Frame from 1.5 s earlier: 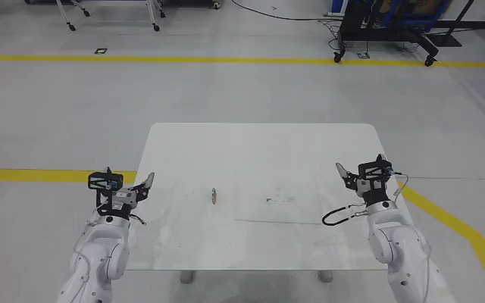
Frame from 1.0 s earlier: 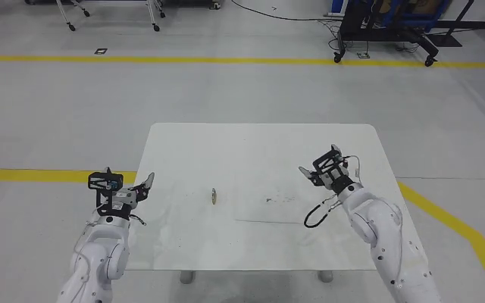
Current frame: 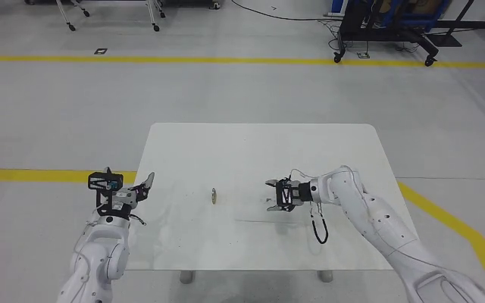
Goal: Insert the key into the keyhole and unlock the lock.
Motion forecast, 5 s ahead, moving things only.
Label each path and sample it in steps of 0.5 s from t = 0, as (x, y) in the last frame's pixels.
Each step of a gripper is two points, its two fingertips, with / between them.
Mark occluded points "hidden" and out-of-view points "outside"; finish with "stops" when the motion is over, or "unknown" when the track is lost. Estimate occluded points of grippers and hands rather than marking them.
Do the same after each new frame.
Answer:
small silver key: (268, 200) (268, 199) (268, 199) (272, 193) (277, 185) (271, 183) (263, 185) (248, 178) (233, 171) (229, 174) (230, 170)
robot's left gripper: (110, 169)/(158, 175) (110, 169)/(158, 175) (110, 169)/(158, 175) (110, 169)/(158, 175) (110, 169)/(158, 175) (151, 161)/(191, 173) (173, 155)/(205, 168) (206, 166)/(202, 169) (218, 173)/(218, 184) (224, 176)/(225, 183) (221, 172)/(222, 177)
robot's right gripper: (269, 214)/(267, 181) (267, 209)/(265, 194) (267, 201)/(266, 200) (270, 189)/(270, 189) (278, 184)/(278, 183) (270, 183)/(270, 182) (262, 187)/(262, 186) (249, 175)/(249, 175) (235, 169)/(235, 169) (229, 172)/(229, 172) (232, 168)/(232, 167)

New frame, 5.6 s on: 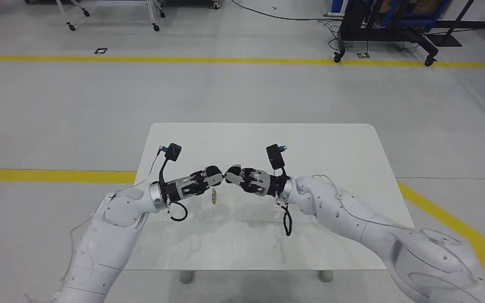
small silver key: (225, 176) (224, 175) (223, 174) (222, 176) (226, 184) (230, 190) (231, 193) (234, 190) (243, 182) (257, 175) (268, 170)
robot's left gripper: (222, 173)/(223, 177) (222, 175)/(223, 177) (223, 176)/(223, 176) (217, 174)/(217, 174) (225, 188)/(225, 188) (230, 192)/(230, 193) (230, 194)/(230, 195) (230, 192)/(230, 193) (200, 174)/(216, 192) (194, 188)/(222, 207) (211, 191)/(219, 197)
robot's right gripper: (225, 175)/(225, 174) (224, 174)/(224, 174) (224, 175)/(224, 173) (230, 191)/(231, 163) (239, 208)/(238, 179) (236, 200)/(236, 190) (234, 200)/(234, 192) (231, 195)/(231, 195) (257, 177)/(257, 177) (270, 173)/(270, 172) (270, 173)/(270, 172)

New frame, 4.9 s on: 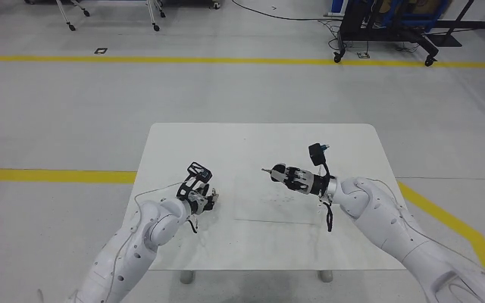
small silver key: (268, 170) (268, 170) (268, 170) (268, 170) (268, 170) (266, 165) (257, 154) (250, 150) (243, 152) (244, 151) (250, 147)
brass padlock: (214, 196) (214, 196) (215, 196) (217, 189) (226, 178) (231, 174) (234, 170) (238, 172) (235, 173) (226, 175) (224, 164)
robot's left gripper: (209, 190)/(221, 198) (211, 192)/(217, 196) (214, 193)/(217, 195) (214, 187)/(215, 187) (223, 178)/(224, 178) (228, 168)/(228, 168) (225, 160)/(225, 160) (233, 170)/(233, 170) (232, 168)/(232, 168) (230, 164)/(230, 164) (231, 158)/(231, 158)
robot's right gripper: (270, 173)/(270, 172) (270, 173)/(270, 172) (270, 173)/(270, 172) (270, 173)/(270, 172) (270, 173)/(270, 172) (268, 167)/(268, 167) (261, 153)/(261, 153) (252, 152)/(252, 152) (238, 160)/(238, 160) (245, 153)/(245, 153) (248, 150)/(248, 150)

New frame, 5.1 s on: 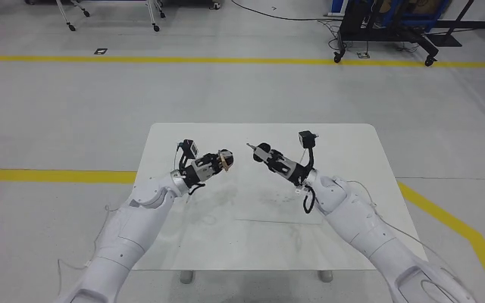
small silver key: (252, 146) (265, 140) (260, 146) (256, 151) (250, 156) (246, 159) (246, 160) (246, 160) (246, 160) (245, 162) (244, 164)
brass padlock: (224, 161) (229, 151) (229, 151) (230, 151) (231, 152) (233, 153) stops
robot's left gripper: (232, 152)/(232, 151) (237, 143)/(237, 142) (237, 143)/(237, 142) (234, 141)/(234, 141) (236, 142)/(236, 142) stops
robot's right gripper: (254, 149)/(254, 149) (266, 142)/(267, 142) (266, 142)/(267, 142) (258, 152)/(258, 152) (250, 158)/(250, 158) (247, 161)/(247, 160) (247, 162)/(247, 161) (248, 164)/(248, 164) (247, 162)/(247, 161) (247, 165)/(247, 165) (245, 166)/(245, 166)

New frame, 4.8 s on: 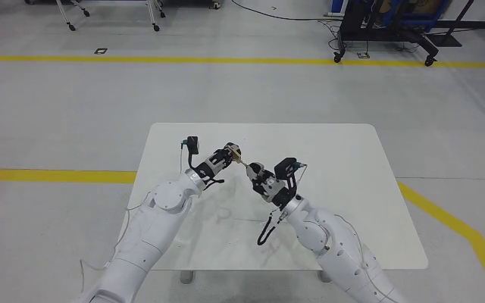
robot's left gripper: (238, 145)/(238, 145) (239, 145)/(239, 145) (240, 146)/(240, 146) (241, 147)/(241, 147) (242, 148)/(242, 148) (242, 148)/(242, 148) (240, 146)/(240, 146) (240, 146)/(240, 146) (241, 148)/(241, 148) (242, 151)/(242, 150) (245, 156)/(245, 156)

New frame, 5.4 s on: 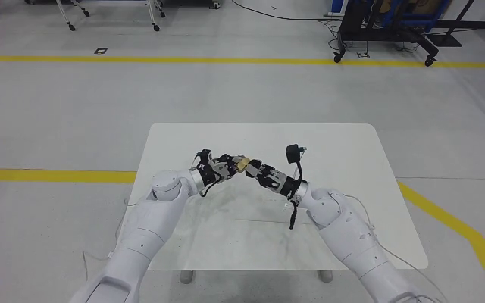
small silver key: (247, 167) (246, 166) (244, 164) (243, 163) (244, 164) (245, 165) (245, 166) (246, 165) (247, 169) (248, 179) (249, 187)
brass padlock: (241, 163) (240, 160) (238, 158) (237, 156) (238, 158) (239, 159) (239, 159) (239, 159) (241, 162) (246, 170) (249, 177)
robot's left gripper: (246, 158)/(246, 157) (239, 149)/(239, 149) (238, 149)/(238, 149) (239, 149)/(239, 149) (238, 150)/(238, 150) (240, 152)/(240, 151) (241, 153)/(241, 152) (241, 153)/(241, 153) (241, 149)/(241, 149) (240, 148)/(240, 148) (259, 177)/(259, 177)
robot's right gripper: (245, 165)/(245, 165) (243, 174)/(251, 161) (246, 175)/(267, 156) (246, 175)/(267, 156) (247, 178)/(276, 148) (246, 169)/(254, 157) (243, 171)/(247, 162) (246, 165)/(246, 165) (250, 162)/(250, 162) (246, 175)/(263, 155) (287, 176)/(316, 148)

